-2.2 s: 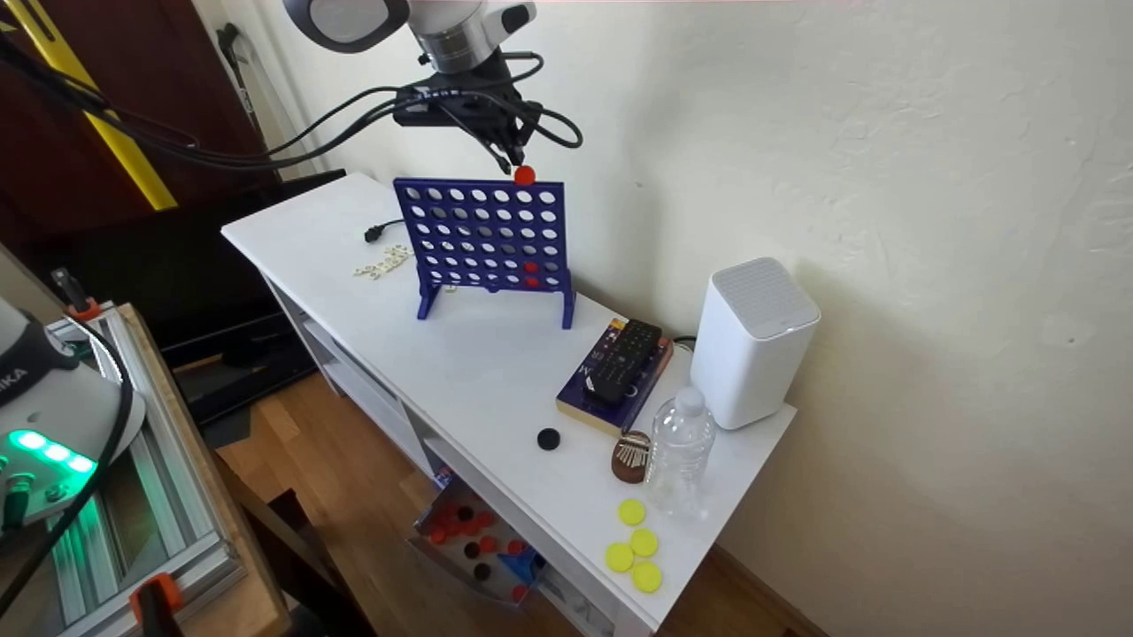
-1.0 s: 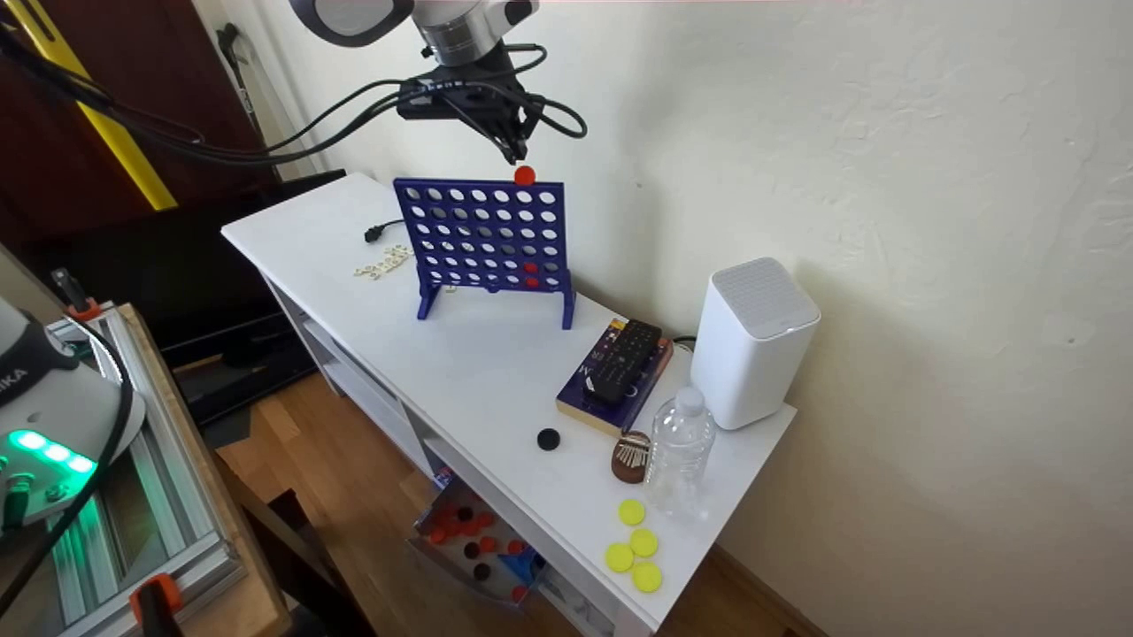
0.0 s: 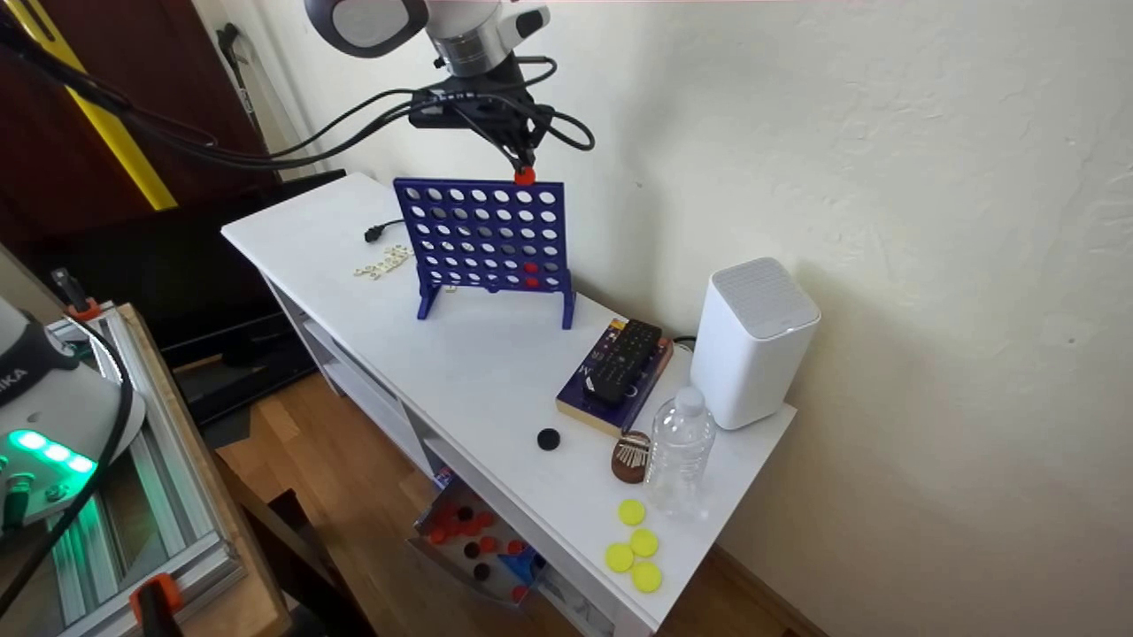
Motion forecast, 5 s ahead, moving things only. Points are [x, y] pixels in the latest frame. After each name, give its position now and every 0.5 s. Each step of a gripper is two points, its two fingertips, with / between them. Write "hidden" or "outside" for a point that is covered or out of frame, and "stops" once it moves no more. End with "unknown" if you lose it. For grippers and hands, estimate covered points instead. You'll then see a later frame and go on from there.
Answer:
red game disc: [524, 177] [524, 177] [525, 177] [526, 177] [526, 177] [526, 177] [527, 204] [529, 245] stops
gripper: [531, 165]/[531, 165] [535, 169]/[535, 169] [536, 169]/[536, 169] [537, 169]/[537, 169] [539, 169]/[539, 169] [539, 168]/[538, 168] [539, 167]/[538, 167] [535, 170]/[535, 170] [536, 162]/[536, 162] [533, 155]/[515, 154] [519, 157]/[472, 153]

